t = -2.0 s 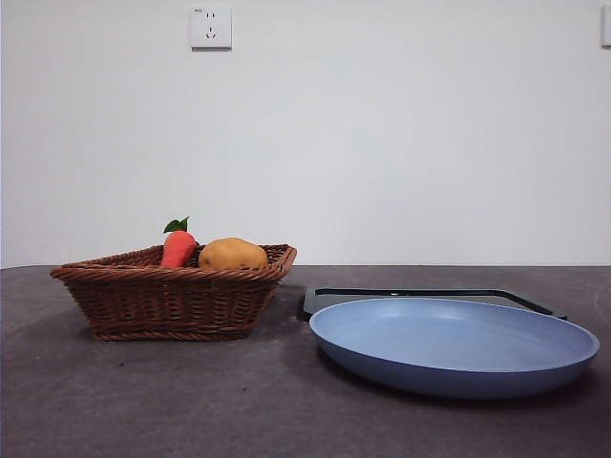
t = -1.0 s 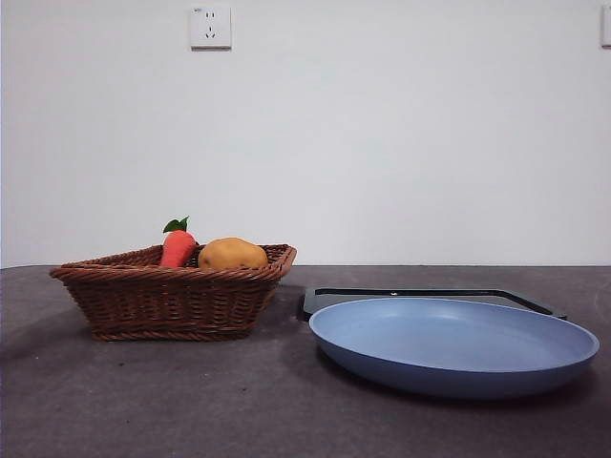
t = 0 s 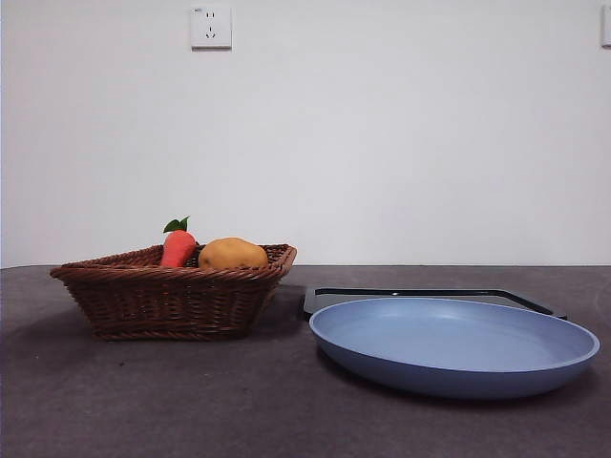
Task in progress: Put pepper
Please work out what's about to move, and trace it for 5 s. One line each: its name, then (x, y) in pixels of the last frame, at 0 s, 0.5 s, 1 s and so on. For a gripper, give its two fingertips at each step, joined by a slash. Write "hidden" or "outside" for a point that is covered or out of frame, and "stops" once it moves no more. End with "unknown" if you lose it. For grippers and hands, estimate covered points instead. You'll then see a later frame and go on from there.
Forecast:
blue plate: (454, 347) (454, 347) (454, 347) (454, 347) (454, 347) (454, 346) (474, 216) (498, 86) stops
left gripper: outside outside outside outside outside outside (87, 139)/(143, 105) (176, 243)/(229, 239) (175, 298)/(220, 295) (182, 299)/(208, 298) (188, 278)/(210, 278)
right gripper: outside outside (589, 87)/(609, 103) (538, 266)/(593, 285) (523, 325)/(575, 336) (538, 336)/(548, 339) (566, 192)/(575, 197) outside outside outside outside

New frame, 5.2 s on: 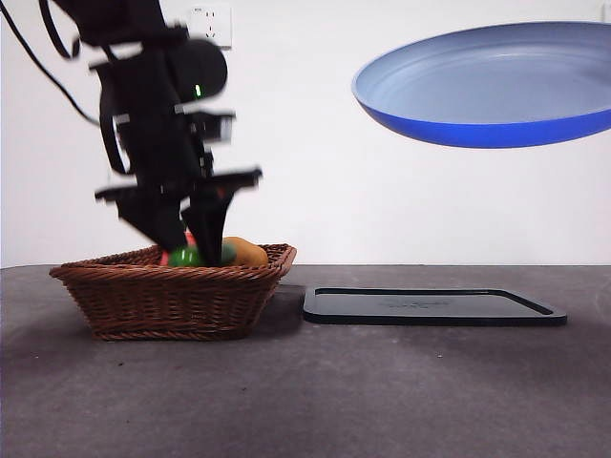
blue plate: (499, 85) (456, 174) (378, 217) (385, 221) (400, 217) (416, 241) (422, 273) (423, 291) stops
green pepper: (200, 258) (243, 123) (352, 155) (354, 209) (366, 205) (394, 231) (408, 265) (411, 283) stops
left gripper: (189, 264)/(214, 266) (227, 128)/(261, 131) (333, 162)/(378, 165) (341, 205)/(388, 205) (333, 103)/(372, 81) outside outside outside outside outside outside
right gripper: outside (553, 159)/(564, 165) (474, 215)/(483, 219) (481, 217)/(490, 222) (495, 214)/(504, 220) (502, 237)/(510, 246) (499, 269)/(507, 278) (501, 264)/(515, 272) (516, 177)/(542, 191) outside outside

